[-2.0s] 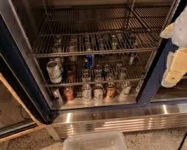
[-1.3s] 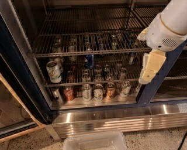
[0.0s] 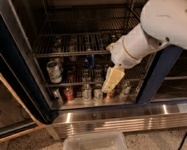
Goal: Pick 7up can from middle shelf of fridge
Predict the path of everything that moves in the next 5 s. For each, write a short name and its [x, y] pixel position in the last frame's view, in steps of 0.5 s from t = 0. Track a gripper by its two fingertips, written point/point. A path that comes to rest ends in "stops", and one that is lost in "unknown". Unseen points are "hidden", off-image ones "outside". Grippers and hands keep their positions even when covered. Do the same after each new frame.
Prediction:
robot gripper with yellow fingers: [104, 91]/[107, 48] [95, 97]/[101, 54] [86, 104]/[94, 60] [76, 105]/[86, 62] [72, 101]/[81, 59] [68, 104]/[77, 63] [60, 107]/[73, 68] [55, 106]/[71, 69] [53, 103]/[71, 67] [51, 100]/[72, 67] [49, 97]/[73, 67]

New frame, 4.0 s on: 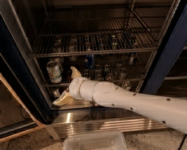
robot gripper with yellow fingers: [53, 103]/[71, 67] [51, 100]/[72, 67] [49, 97]/[73, 67] [48, 94]/[74, 67] [47, 92]/[72, 67] [45, 89]/[69, 67] [43, 85]/[65, 67] [41, 85]/[66, 66] [42, 84]/[65, 66] [43, 81]/[63, 67] [45, 79]/[64, 67]

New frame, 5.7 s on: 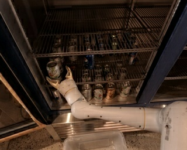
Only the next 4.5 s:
white 7up can: [54, 72] [54, 71] [54, 71] [54, 69] [54, 69] [55, 69] [56, 70] [55, 71] [53, 76] [51, 82]
white soda can: [58, 65] [58, 65] [57, 64] [53, 64] stops
robot gripper with yellow fingers: [47, 77]/[66, 66] [46, 75]/[64, 65] [45, 73]/[61, 64] [47, 71]/[61, 65] [47, 71]/[61, 65] [47, 71]/[61, 65] [49, 72]/[62, 66] [47, 75]/[61, 66] [45, 80]/[60, 70] [43, 87]/[59, 77]

